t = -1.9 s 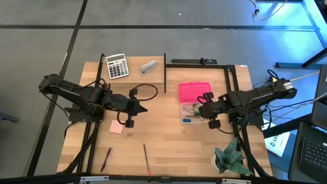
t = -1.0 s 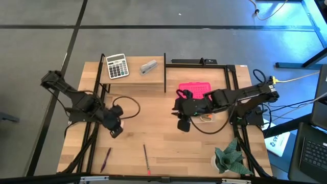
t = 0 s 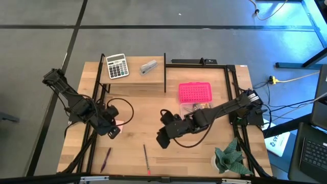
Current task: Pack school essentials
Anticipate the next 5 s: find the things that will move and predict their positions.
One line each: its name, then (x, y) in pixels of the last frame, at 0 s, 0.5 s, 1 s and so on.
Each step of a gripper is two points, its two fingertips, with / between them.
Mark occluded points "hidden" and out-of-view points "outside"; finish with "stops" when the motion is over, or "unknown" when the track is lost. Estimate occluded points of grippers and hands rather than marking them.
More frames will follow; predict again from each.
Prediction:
robot's left gripper: (117, 128)/(117, 128) (120, 127)/(120, 127) (128, 144)/(128, 144) (133, 154)/(133, 154) (136, 157)/(136, 157) (140, 159)/(140, 159) (141, 158)/(141, 158) (144, 154)/(144, 154) (144, 154)/(144, 154) (146, 154)/(146, 154) (149, 149)/(149, 149)
robot's right gripper: (158, 134)/(160, 131) (158, 142)/(160, 140) (157, 143)/(159, 141) (159, 144)/(161, 142) (163, 153)/(165, 150) (165, 157)/(166, 153) (167, 157)/(168, 154) stops

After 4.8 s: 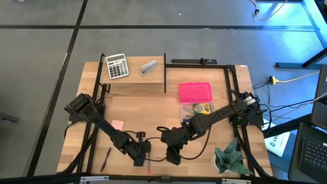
pencil with pink eraser: (149, 159) (154, 159) (158, 159) (162, 159) (164, 159) stops
robot's left gripper: (148, 150)/(148, 150) (144, 161)/(144, 161) (150, 164)/(150, 164) (158, 157)/(158, 157) (161, 156)/(161, 156) (165, 149)/(165, 149) (155, 148)/(155, 148) (145, 153)/(145, 153) stops
robot's right gripper: (167, 155)/(167, 152) (168, 154)/(169, 151) (168, 154)/(169, 151) (169, 154)/(170, 150) (170, 153)/(171, 150) (170, 153)/(171, 150) (171, 155)/(172, 151) (168, 167)/(169, 164) (161, 172)/(162, 169) (162, 167)/(163, 164) (163, 166)/(164, 163)

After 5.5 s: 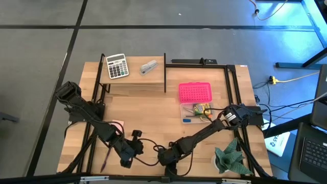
robot's right gripper: (169, 166)/(169, 163) (174, 166)/(173, 162) (178, 171)/(177, 167) (178, 169)/(175, 163) (176, 168)/(174, 163) (176, 167)/(173, 163) (175, 166)/(174, 165) stops

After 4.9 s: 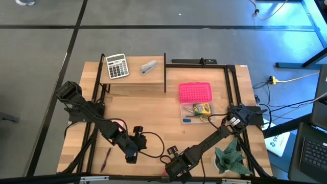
pencil with pink eraser: (173, 163) (175, 160) (176, 153) hidden (194, 121) hidden hidden hidden hidden hidden hidden
robot's left gripper: (146, 148)/(146, 148) (146, 148)/(146, 148) (146, 148)/(146, 148) (146, 148)/(146, 148) (146, 148)/(146, 148) (149, 142)/(149, 142) (151, 139)/(151, 139) (151, 138)/(151, 138) (151, 138)/(151, 138) (147, 134)/(147, 134) (147, 130)/(147, 130)
robot's right gripper: (174, 166)/(174, 165) (175, 164)/(175, 163) (176, 155)/(176, 154) (182, 137)/(182, 135) (190, 126)/(190, 125) (195, 116)/(195, 114) (195, 116)/(195, 115) (195, 116)/(195, 115) (195, 118)/(195, 115) (192, 117)/(192, 114) (192, 121)/(192, 118)

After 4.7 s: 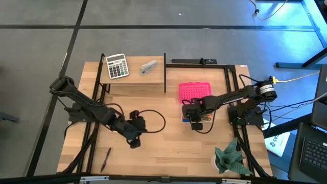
pencil with pink eraser: hidden hidden hidden hidden hidden hidden (194, 117) (192, 118) (185, 120) (185, 120) (182, 120)
pencil box with pink lid: (196, 103) (195, 105) (192, 110) (193, 109) (192, 110) (193, 110) (193, 110) (192, 110) (184, 112) (184, 112) (181, 112)
robot's right gripper: (192, 118)/(192, 115) (190, 125)/(190, 121) (184, 133)/(184, 129) (181, 134)/(180, 130) (181, 134)/(180, 130) (182, 129)/(182, 126) (180, 119)/(180, 118) (177, 121)/(177, 121) (170, 125)/(170, 125) (171, 125)/(171, 124) (167, 127)/(167, 127)

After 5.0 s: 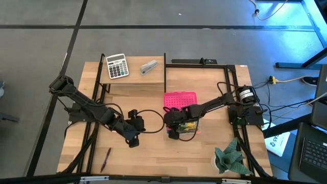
purple pen: (106, 160) (106, 160) (106, 160) (106, 160) hidden hidden (106, 160) (105, 161) (106, 161) (111, 158) (115, 154)
robot's left gripper: (145, 130)/(145, 130) (141, 130)/(141, 130) (121, 144)/(121, 144) (107, 152)/(109, 153) (106, 153)/(109, 155) (107, 151)/(110, 153) (107, 149)/(111, 151) (108, 151)/(112, 152) (109, 151)/(111, 152) (110, 151)/(110, 151) (116, 149)/(116, 150)
robot's right gripper: (167, 127)/(167, 127) (167, 125)/(167, 125) (160, 126)/(160, 126) (156, 129)/(156, 129) (156, 131)/(156, 130) (156, 131)/(156, 130) (156, 131)/(156, 130) (156, 131)/(156, 130) (156, 131)/(156, 130) (159, 131)/(159, 131) (164, 130)/(164, 130)

